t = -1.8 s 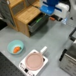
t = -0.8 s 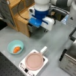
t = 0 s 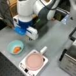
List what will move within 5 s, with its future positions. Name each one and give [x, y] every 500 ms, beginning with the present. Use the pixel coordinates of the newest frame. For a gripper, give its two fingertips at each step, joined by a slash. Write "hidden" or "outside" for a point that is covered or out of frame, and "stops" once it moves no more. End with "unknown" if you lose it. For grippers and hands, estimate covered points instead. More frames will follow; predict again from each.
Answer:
gripper: [22, 34]/[30, 39] [14, 38]/[22, 43] [9, 44]/[17, 49] [8, 46]/[17, 51] [10, 45]/[18, 49] [11, 43]/[18, 47] [11, 43]/[19, 47] [12, 44]/[20, 48] [13, 46]/[20, 50] [13, 46]/[20, 50] [14, 46]/[21, 50]

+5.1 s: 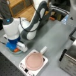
orange toy carrot: [17, 50] [17, 49] [17, 49] [17, 49] [18, 48] [22, 52] [26, 56] [29, 59] [31, 60] [31, 61] [32, 61]
gripper: [16, 47]/[21, 50] [17, 49]/[20, 50] [17, 48]/[20, 49] [17, 46]/[19, 47] [19, 47]/[21, 49] [24, 52]/[27, 54] [28, 55]/[31, 56] [31, 56]/[33, 58] [31, 57]/[34, 59] [32, 58]/[35, 60] [32, 58]/[35, 60]

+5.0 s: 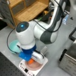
gripper: [32, 58]/[35, 60] [29, 56]/[37, 61] [29, 56]/[37, 61] [29, 53]/[38, 58] [32, 45]/[41, 50] [37, 34]/[45, 38] [42, 21]/[50, 26] [47, 14]/[55, 18] [45, 10]/[53, 13] [41, 12]/[50, 16] [39, 16]/[48, 20]

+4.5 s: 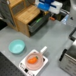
grey fabric drawer: [38, 20] [38, 20] [38, 20] [38, 20] [38, 20] [38, 20] [40, 21] [41, 22] [42, 23] [43, 23] [43, 23]
green toy vegetable: [39, 20] [39, 20] [39, 20] [39, 20] [39, 20] [39, 21] [41, 21] [43, 23] [45, 24] [45, 24] [45, 24]
gripper: [41, 12]/[50, 16] [39, 16]/[48, 20] [41, 17]/[50, 20] [42, 17]/[51, 20] [43, 18]/[51, 21] [43, 19]/[52, 22] [45, 19]/[54, 22] [48, 21]/[56, 24] [49, 21]/[58, 25] [50, 22]/[58, 25] [50, 22]/[58, 25]

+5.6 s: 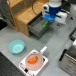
gripper: [49, 21]/[58, 25] [48, 20]/[56, 24] [47, 18]/[55, 22] [47, 17]/[56, 20] [44, 22]/[53, 27] [40, 27]/[49, 32] [37, 33]/[46, 37] [32, 39]/[42, 45] [29, 45]/[39, 51] [29, 49]/[39, 54] [30, 50]/[39, 56]

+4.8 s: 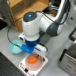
orange toy carrot: [33, 60] [33, 60] [33, 60] [33, 60] [33, 61] [33, 61] [32, 61] [32, 60] [34, 57] [37, 54] [39, 49]
gripper: [30, 50]/[39, 55] [30, 51]/[39, 57] [30, 53]/[38, 58] [30, 55]/[38, 60] [30, 56]/[39, 62] [30, 57]/[38, 62] [32, 58]/[36, 60] [32, 57]/[36, 59] [35, 53]/[39, 55] [36, 51]/[41, 52] [37, 45]/[42, 46]

